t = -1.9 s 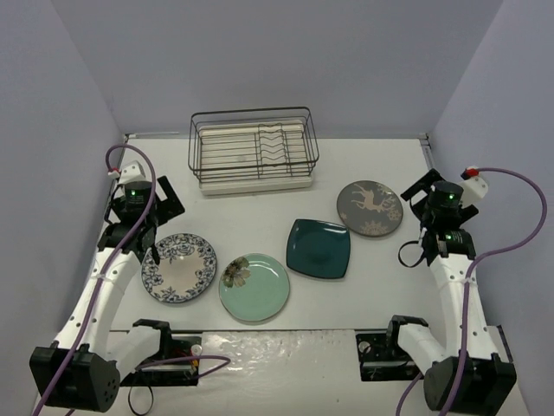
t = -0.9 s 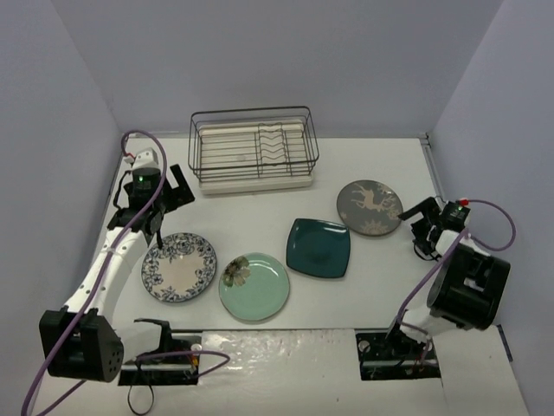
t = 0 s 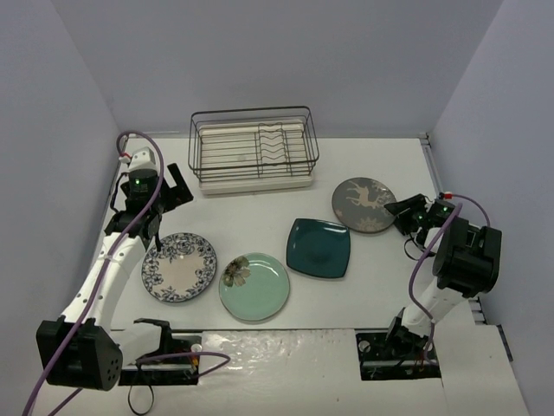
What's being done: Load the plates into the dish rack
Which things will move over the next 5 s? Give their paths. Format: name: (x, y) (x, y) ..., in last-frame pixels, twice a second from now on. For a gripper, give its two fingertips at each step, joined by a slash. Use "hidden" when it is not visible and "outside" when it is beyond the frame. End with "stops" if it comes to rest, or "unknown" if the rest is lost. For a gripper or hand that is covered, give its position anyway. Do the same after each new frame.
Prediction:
gray reindeer plate: (364, 205) (364, 205) (372, 183) (365, 138) (328, 112) (295, 110) (281, 117) (274, 122) (271, 128) stops
robot's right gripper: (385, 207)/(390, 218) (387, 216)/(388, 218) (397, 184)/(399, 185) (387, 124)/(390, 124) (321, 76)/(323, 74) (288, 91)/(289, 89) (269, 105)/(270, 103) (261, 117)/(261, 115) (258, 120)/(261, 90) (257, 136)/(257, 105) (257, 148)/(255, 116)

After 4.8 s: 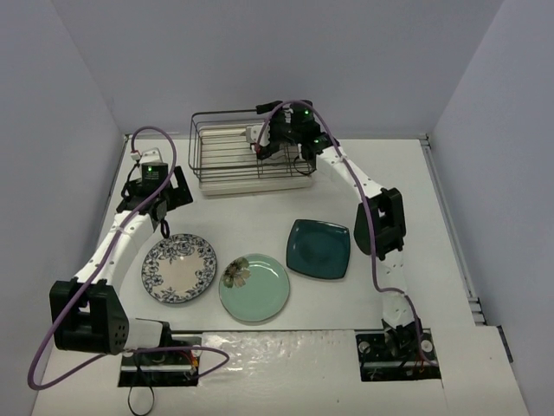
dark teal square plate: (319, 249) (319, 249) (319, 249) (319, 249) (319, 249) (318, 249) (317, 249) (315, 248) (315, 249) (324, 213) (308, 173)
robot's right gripper: (256, 139)/(255, 108) (250, 167)/(244, 133) (271, 124)/(304, 106) (356, 186)/(387, 200) (348, 247)/(376, 263) (339, 242)/(356, 259) (335, 236)/(346, 250) (335, 239)/(339, 247) (339, 245)/(340, 247) (353, 211)/(355, 211) (327, 162)/(330, 161)

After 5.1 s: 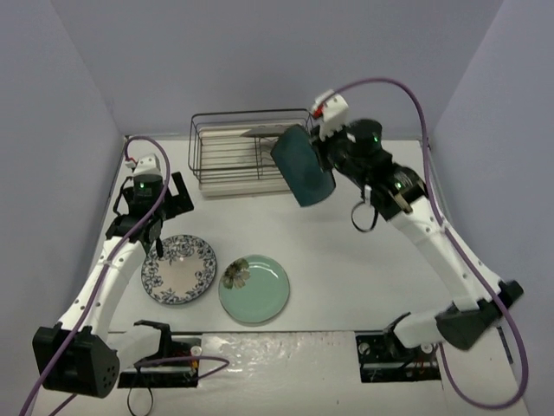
dark teal square plate: (303, 166) (286, 134) (277, 133) (275, 139) stops
robot's right gripper: (312, 142)/(315, 140) (271, 118)/(272, 116) (263, 122)/(263, 119) (253, 135)/(252, 132) (249, 134)/(249, 131) (251, 134)/(251, 131) (271, 130)/(271, 128) (261, 131)/(261, 129) (253, 134)/(253, 132) (253, 132)/(253, 129) (251, 136)/(252, 118)

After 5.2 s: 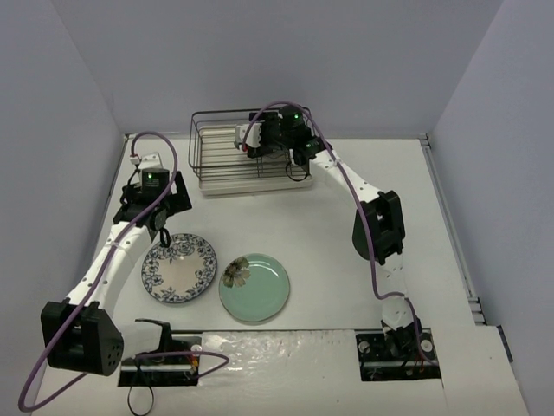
light green flower plate: (254, 287) (254, 287) (254, 287) (254, 287) (254, 287) (254, 287) (254, 287) (254, 287) (254, 287) (254, 288) (258, 253)
robot's left gripper: (148, 209)/(181, 200) (147, 208)/(179, 198) (149, 211)/(182, 201) (155, 221)/(187, 210) (160, 223)/(191, 211) (211, 252)/(238, 246) (204, 249)/(232, 244) (203, 249)/(231, 243) (201, 249)/(229, 243) (196, 252)/(225, 245) (196, 251)/(225, 244)
robot's right gripper: (249, 140)/(250, 119) (237, 142)/(239, 112) (239, 139)/(251, 103) (288, 126)/(323, 112) (305, 140)/(339, 139) (280, 211)/(307, 209) (265, 265)/(288, 262) (263, 268)/(281, 268) (272, 270)/(279, 270) (274, 273)/(275, 273) (278, 244)/(279, 243)

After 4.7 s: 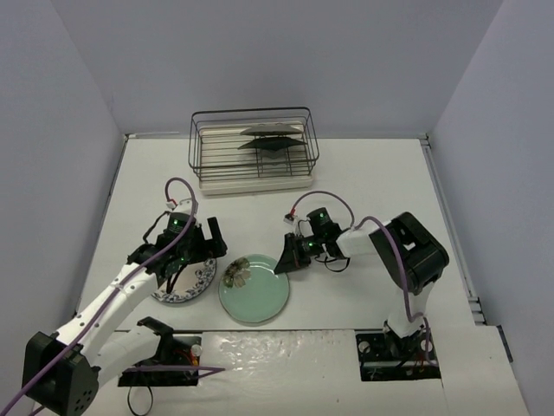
light green flower plate: (254, 289) (261, 230) (277, 180) (280, 161) (277, 153) stops
robot's left gripper: (196, 252)/(225, 246) (198, 243)/(227, 236) (192, 232)/(222, 224) (185, 229)/(216, 220) (183, 229)/(214, 220) (180, 228)/(212, 220) stops
robot's right gripper: (276, 271)/(277, 271) (283, 218)/(285, 217) (290, 159)/(292, 157) (280, 150)/(281, 148) (270, 136)/(270, 133) (261, 145)/(260, 143) (261, 150)/(261, 148) (260, 150)/(259, 148) (262, 147)/(262, 145) (271, 143)/(270, 140) (269, 141)/(268, 130)

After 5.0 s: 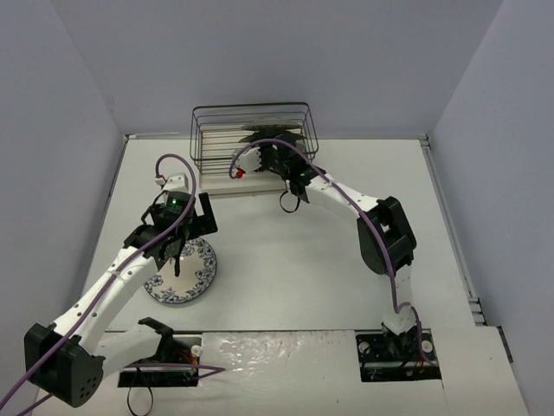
blue and white floral plate: (179, 268) (179, 268) (179, 268) (179, 268) (179, 268) (179, 268) (179, 268) (193, 253) (246, 187) (270, 167) (273, 159)
robot's left gripper: (178, 227)/(210, 219) (177, 226)/(210, 218) (159, 232)/(191, 218) (132, 254)/(156, 228) (132, 260)/(155, 233) (132, 261)/(155, 233) (132, 260)/(154, 232) (137, 252)/(160, 226) (143, 248)/(166, 223) (146, 245)/(169, 220) (148, 242)/(171, 217)
robot's right gripper: (269, 141)/(268, 130) (269, 148)/(269, 125) (239, 151)/(252, 116) (196, 197)/(219, 179) (198, 246)/(220, 241) (195, 255)/(210, 252) (205, 256)/(206, 256) (219, 234)/(220, 233) (258, 169)/(260, 167) (264, 155)/(265, 152) (256, 155)/(255, 153)

